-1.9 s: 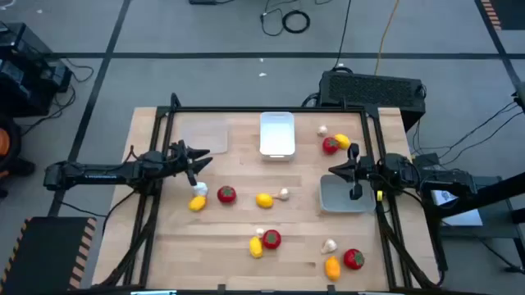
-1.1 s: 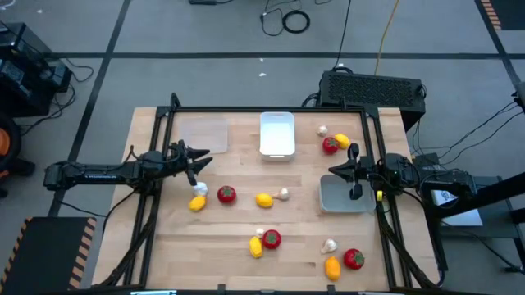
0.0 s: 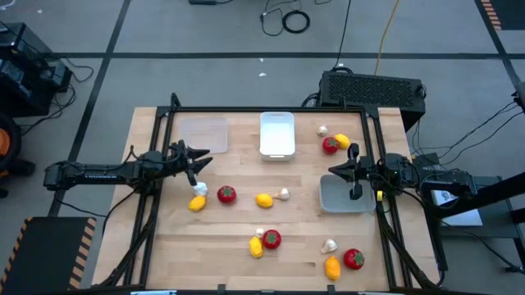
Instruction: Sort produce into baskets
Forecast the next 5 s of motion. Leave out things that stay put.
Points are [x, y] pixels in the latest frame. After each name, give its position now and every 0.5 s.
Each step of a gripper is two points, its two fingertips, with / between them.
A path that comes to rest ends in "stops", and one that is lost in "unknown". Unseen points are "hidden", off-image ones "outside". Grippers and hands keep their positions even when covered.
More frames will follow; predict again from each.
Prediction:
robot's left gripper: [211, 152]/[213, 159] [211, 152]/[213, 159] [211, 152]/[213, 159] [212, 156]/[213, 161] [224, 150]/[225, 159] [214, 166]/[215, 175] [210, 178]/[212, 188] [201, 182]/[204, 191] [192, 182]/[195, 190] stops
robot's right gripper: [328, 169]/[328, 169] [328, 169]/[328, 169] [328, 169]/[328, 169] [328, 169]/[328, 169] [325, 169]/[325, 169] [306, 173]/[306, 173] [278, 201]/[278, 201] [267, 203]/[267, 203] [269, 203]/[269, 203] stops

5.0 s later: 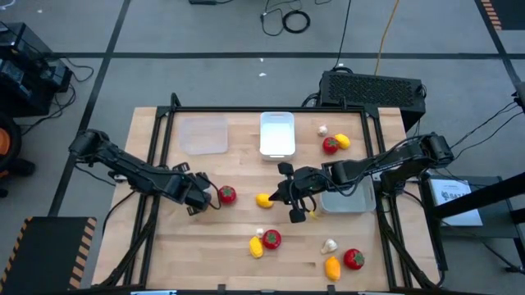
robot's left gripper: [195, 183]/[198, 192] [195, 185]/[195, 187] [199, 176]/[199, 176] [193, 142]/[193, 142] [184, 135]/[185, 135] [181, 132]/[183, 136] [188, 133]/[191, 138] [207, 143]/[210, 149] [249, 171]/[249, 178] [277, 188]/[277, 195] [286, 191]/[284, 200]
robot's right gripper: [269, 199]/[269, 199] [269, 199]/[269, 199] [270, 198]/[270, 198] [270, 198]/[270, 198] [270, 198]/[270, 198] [270, 198]/[270, 198] [270, 198]/[270, 198] [270, 198]/[270, 198] [272, 198]/[272, 198] [290, 199]/[290, 199] [296, 199]/[296, 199]

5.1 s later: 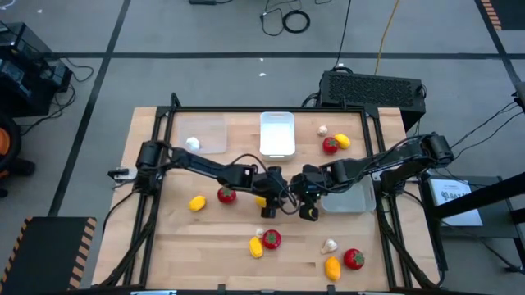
robot's left gripper: [286, 190]/[285, 201] [287, 184]/[287, 201] [287, 187]/[285, 204] [288, 187]/[287, 198] [266, 151]/[267, 162] [213, 128]/[217, 138] [195, 122]/[201, 130] [188, 119]/[195, 128] [189, 120]/[198, 131] [203, 133]/[209, 143] [227, 159]/[227, 171]

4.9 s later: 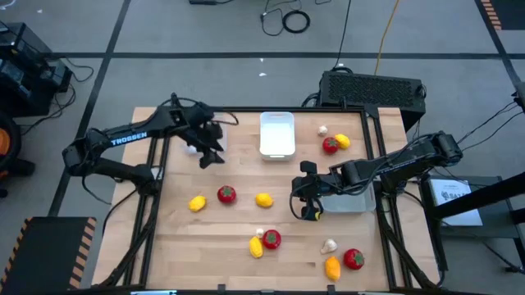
robot's left gripper: [223, 152]/[224, 163] [241, 194]/[234, 209] [255, 218]/[247, 233] [260, 226]/[254, 237] [263, 228]/[258, 237] stops

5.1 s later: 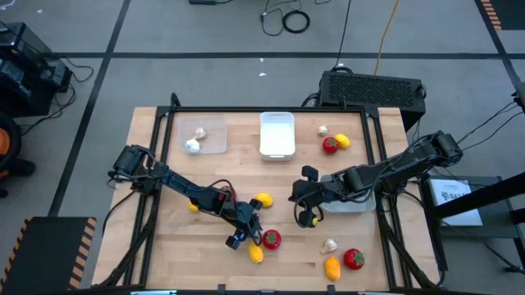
small white garlic bulb: [260, 233] [260, 231] [253, 216] [235, 179] hidden hidden [205, 147] hidden [205, 147] stops
robot's left gripper: [262, 231]/[258, 238] [260, 233]/[259, 235] [256, 228]/[256, 228] [235, 180]/[235, 180] [206, 138]/[206, 138] [206, 136]/[206, 136] [205, 132]/[207, 135] [224, 151]/[224, 157] [245, 190]/[241, 197] [271, 233]/[267, 240] [312, 253]/[310, 261]
robot's right gripper: [289, 199]/[289, 199] [289, 199]/[289, 199] [289, 199]/[289, 199] [289, 199]/[289, 199] [286, 200]/[286, 200] [283, 198]/[283, 198] [282, 200]/[282, 200] [286, 203]/[286, 203] [288, 204]/[288, 204] [301, 233]/[301, 233] [325, 259]/[325, 259]

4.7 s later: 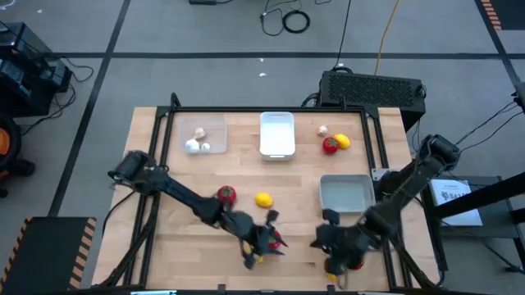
stemmed pinkish garlic bulb: hidden hidden [329, 246] [329, 246] [329, 246] [329, 246] [330, 246] [328, 237] [322, 222] [298, 191] hidden
robot's left gripper: [288, 247]/[284, 254] [319, 250]/[318, 257] [319, 249]/[318, 257] [322, 244]/[321, 260] [323, 243]/[323, 259] [323, 244]/[324, 259] [324, 247]/[324, 255] [324, 248]/[324, 249] [312, 222]/[312, 222] [264, 165]/[264, 166] [215, 130]/[215, 131]
robot's right gripper: [312, 247]/[312, 247] [329, 260]/[329, 260] [331, 262]/[331, 262] [330, 260]/[330, 260] [330, 261]/[330, 261] [329, 261]/[329, 261] [329, 261]/[329, 261] [330, 261]/[330, 261] [331, 264]/[331, 264] stops

